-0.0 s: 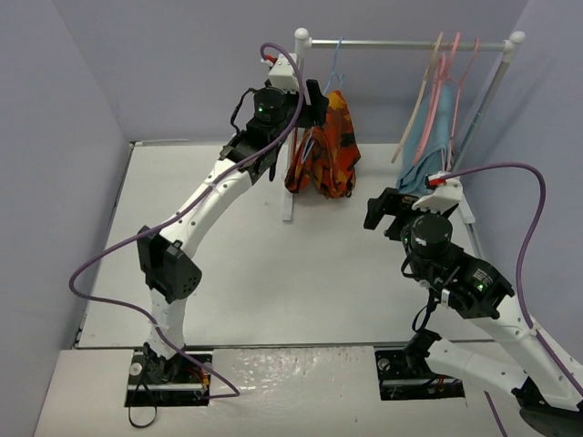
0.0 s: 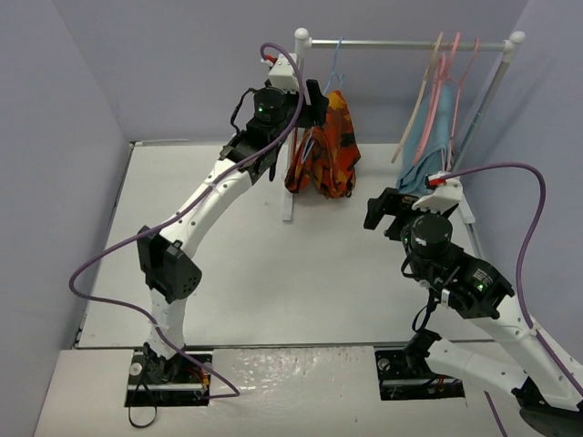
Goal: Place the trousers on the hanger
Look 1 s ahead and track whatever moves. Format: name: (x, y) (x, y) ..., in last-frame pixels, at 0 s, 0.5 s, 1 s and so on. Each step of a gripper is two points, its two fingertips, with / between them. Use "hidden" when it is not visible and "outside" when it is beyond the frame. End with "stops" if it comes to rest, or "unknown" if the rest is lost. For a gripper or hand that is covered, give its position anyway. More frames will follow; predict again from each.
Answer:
robot's left gripper: (306, 98)/(328, 99) (218, 137)/(257, 142) (139, 244)/(180, 242)
robot's right gripper: (370, 199)/(407, 206) (395, 200)/(434, 204) (428, 220)/(468, 225)

